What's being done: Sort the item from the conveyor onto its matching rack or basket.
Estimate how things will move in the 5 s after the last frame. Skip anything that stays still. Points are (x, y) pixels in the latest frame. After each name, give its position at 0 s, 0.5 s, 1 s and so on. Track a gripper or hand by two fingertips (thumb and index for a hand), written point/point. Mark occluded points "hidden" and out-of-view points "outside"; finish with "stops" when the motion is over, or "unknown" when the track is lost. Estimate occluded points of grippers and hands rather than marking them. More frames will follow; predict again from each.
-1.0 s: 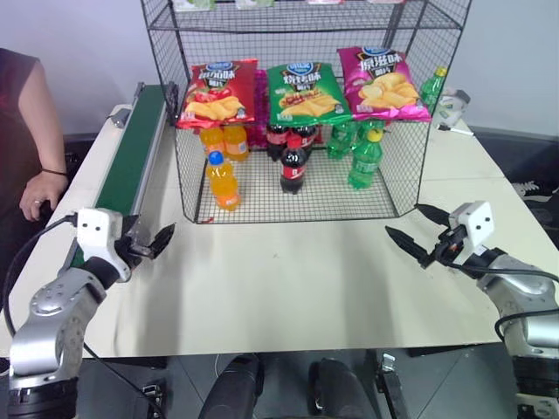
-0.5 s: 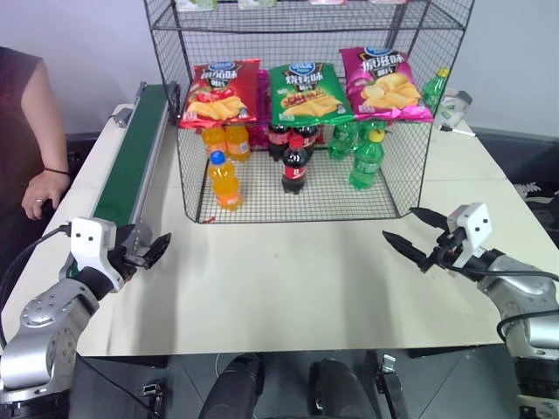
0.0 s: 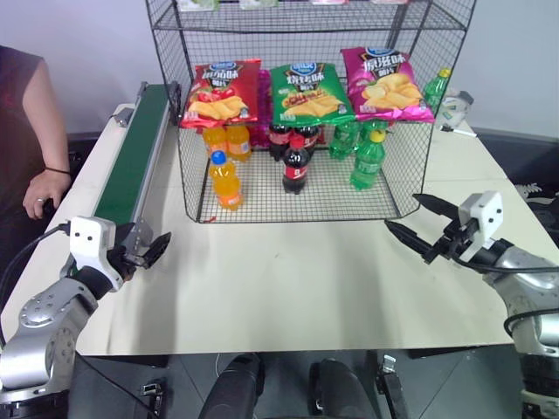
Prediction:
orange soda bottle with blue cap: (225, 182) (225, 182) (225, 182) (217, 180) (121, 93) (119, 86) (126, 98) (117, 116) (108, 136) (98, 156) (91, 175)
left gripper: (135, 223)/(171, 232) (134, 216)/(170, 225) (129, 204)/(169, 210) (141, 202)/(177, 209) (139, 199)/(177, 207) (118, 200)/(158, 205) (82, 199)/(128, 202) (66, 197)/(116, 199) (62, 197)/(111, 198) (57, 197)/(104, 196) (56, 194)/(99, 192)
right gripper: (384, 220)/(412, 195) (385, 213)/(414, 188) (384, 204)/(414, 179) (390, 203)/(423, 181) (388, 200)/(420, 178) (383, 199)/(414, 176) (373, 200)/(402, 177) (352, 210)/(379, 183) (320, 228)/(343, 195) (297, 240)/(318, 203) (296, 241)/(316, 203)
human hand: (57, 207)/(42, 218) outside (204, 143)/(221, 156) (202, 150)/(215, 157) (92, 63)/(114, 65) (94, 62)/(113, 61) (73, 71)/(91, 68) (31, 109)/(41, 106) (40, 174)/(35, 178) (45, 212)/(31, 222) outside

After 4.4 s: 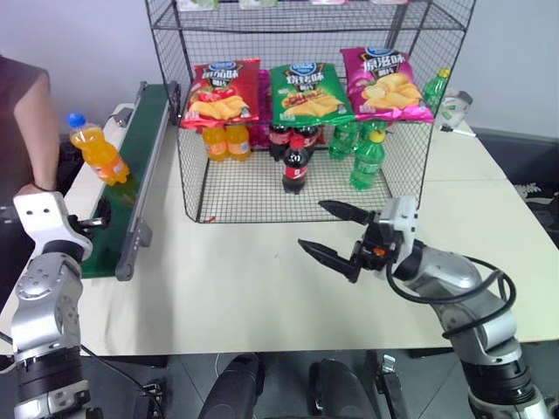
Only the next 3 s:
orange soda bottle with blue cap: (100, 152) (93, 171) (86, 190) (86, 198) (187, 192) (228, 184) (226, 182)
left gripper: (57, 197)/(105, 197) (56, 194)/(100, 193) (55, 192)/(95, 189) (60, 182)/(99, 179) (169, 178)/(202, 180) (214, 170)/(244, 172) (212, 164)/(245, 165)
right gripper: (298, 240)/(318, 203) (296, 241)/(316, 203) (294, 241)/(314, 204) (293, 242)/(313, 204) (318, 231)/(341, 197) (331, 224)/(358, 193) (333, 221)/(362, 190)

